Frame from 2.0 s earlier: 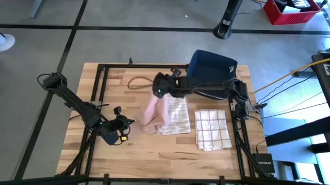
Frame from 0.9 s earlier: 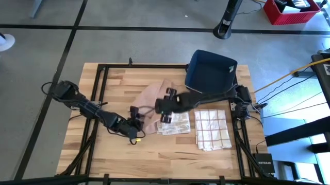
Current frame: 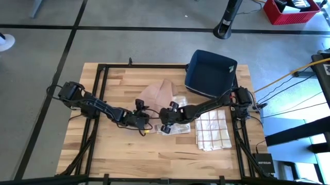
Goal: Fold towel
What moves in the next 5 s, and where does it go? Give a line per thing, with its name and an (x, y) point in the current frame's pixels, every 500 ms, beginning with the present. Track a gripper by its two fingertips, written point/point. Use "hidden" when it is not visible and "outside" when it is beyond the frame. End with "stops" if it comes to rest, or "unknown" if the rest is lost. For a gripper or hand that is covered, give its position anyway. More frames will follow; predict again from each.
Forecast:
pink towel: (154, 105) (154, 105) (153, 109) (152, 114) (144, 128) (141, 138) (141, 142) (141, 145) stops
robot's left gripper: (149, 107)/(149, 112) (150, 111)/(150, 112) (142, 121)/(142, 121) (130, 132)/(130, 132) (118, 148)/(118, 148) stops
robot's right gripper: (162, 119)/(163, 115) (162, 119)/(163, 115) (161, 121)/(162, 116) (172, 119)/(173, 113) (173, 117)/(173, 112) (159, 114)/(159, 109) (159, 130)/(158, 122) (162, 140)/(160, 132) (162, 127)/(159, 119) (164, 127)/(161, 121) (160, 124)/(159, 123)

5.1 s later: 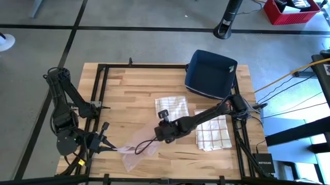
pink towel: (141, 145) (140, 135) (140, 115) (141, 109) (141, 99) (141, 85) (141, 70) (146, 99) (149, 130) (149, 144) (147, 140)
robot's left gripper: (117, 150)/(117, 150) (117, 143)/(117, 143) (108, 103)/(108, 103) (104, 97)/(104, 97) (99, 95)/(99, 95) (101, 73)/(101, 73) (92, 55)/(93, 55) (111, 103)/(111, 104) (119, 156)/(119, 156) outside (118, 162)/(118, 163)
robot's right gripper: (159, 124)/(159, 123) (159, 112)/(159, 112) (170, 80)/(170, 80) (175, 72)/(175, 72) (191, 75)/(191, 75) (195, 59)/(195, 59) (189, 33)/(189, 32) (189, 77)/(189, 77) (192, 137)/(192, 137) (198, 169)/(198, 169) (180, 133)/(180, 133)

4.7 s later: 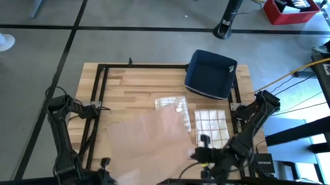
pink towel: (149, 145) (146, 136) (146, 134) (146, 134) (146, 134) (146, 134) (144, 136) (142, 137) (139, 141) stops
robot's left gripper: (116, 184)/(116, 184) (117, 152)/(117, 152) (115, 144)/(115, 144) (109, 138)/(109, 138) (110, 133)/(110, 133) (107, 131)/(109, 133) (115, 142)/(118, 147) (115, 154)/(117, 158) (108, 159)/(110, 164) (114, 159)/(115, 163) (131, 144)/(132, 149)
robot's right gripper: (191, 158)/(191, 158) (179, 118)/(179, 118) (178, 106)/(178, 106) (177, 107)/(177, 107) (178, 104)/(178, 104) (176, 106)/(177, 103) (172, 122)/(173, 114) (180, 141)/(180, 134) (182, 155)/(182, 147) (179, 149)/(179, 142) (176, 145)/(179, 139)

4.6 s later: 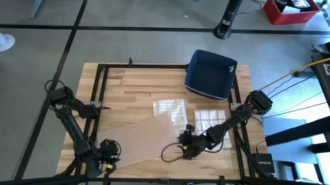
pink towel: (138, 141) (138, 141) (137, 141) (137, 141) (138, 142) (135, 145) (134, 146) (134, 147) (134, 148) (135, 151) (136, 151)
robot's left gripper: (118, 156)/(119, 161) (131, 143)/(133, 148) (133, 142)/(134, 147) (134, 142)/(135, 146) (139, 141)/(141, 146) (140, 141)/(142, 146) (128, 151)/(129, 156) (138, 147)/(139, 151) (131, 160)/(132, 163) stops
robot's right gripper: (177, 146)/(178, 138) (176, 145)/(180, 140) (170, 142)/(174, 138) (169, 139)/(169, 139) (169, 138)/(169, 138) (154, 138)/(154, 138) (152, 138)/(152, 138) (147, 140)/(147, 140) (147, 144)/(147, 144) (141, 151)/(141, 150) (137, 158)/(137, 158)

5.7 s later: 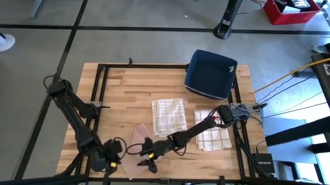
robot's left gripper: (121, 161)/(121, 164) (131, 141)/(132, 144) (139, 141)/(140, 144) (148, 145)/(149, 148) (132, 146)/(133, 149) (143, 145)/(144, 148) (143, 145)/(144, 148) (125, 149)/(125, 152) (124, 146)/(125, 149) (122, 149)/(123, 152) (127, 152)/(127, 155)
robot's right gripper: (137, 165)/(136, 157) (140, 162)/(141, 154) (155, 157)/(154, 148) (156, 155)/(156, 147) (157, 156)/(157, 148) stops

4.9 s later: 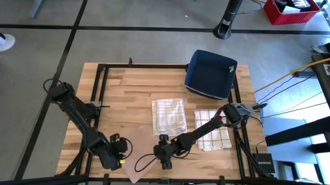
pink towel: (139, 154) (139, 154) (139, 154) (138, 155) (135, 162) (136, 162) (143, 160) (150, 157) (158, 149) (168, 133) (170, 122)
robot's left gripper: (125, 153)/(125, 156) (141, 137)/(141, 143) (146, 127)/(144, 134) (138, 133)/(138, 135) (135, 140)/(135, 140) (137, 140)/(137, 140) (139, 138)/(139, 138) (140, 138)/(140, 139) (153, 138)/(153, 138) (159, 118)/(160, 119) (156, 106)/(156, 107)
robot's right gripper: (158, 159)/(157, 150) (170, 154)/(170, 144) (171, 158)/(171, 148) (169, 155)/(169, 146) (163, 152)/(164, 143) (157, 155)/(160, 148) (159, 160)/(160, 152) (161, 156)/(161, 155) (179, 145)/(179, 144) (188, 122)/(188, 122) (185, 104)/(185, 104)

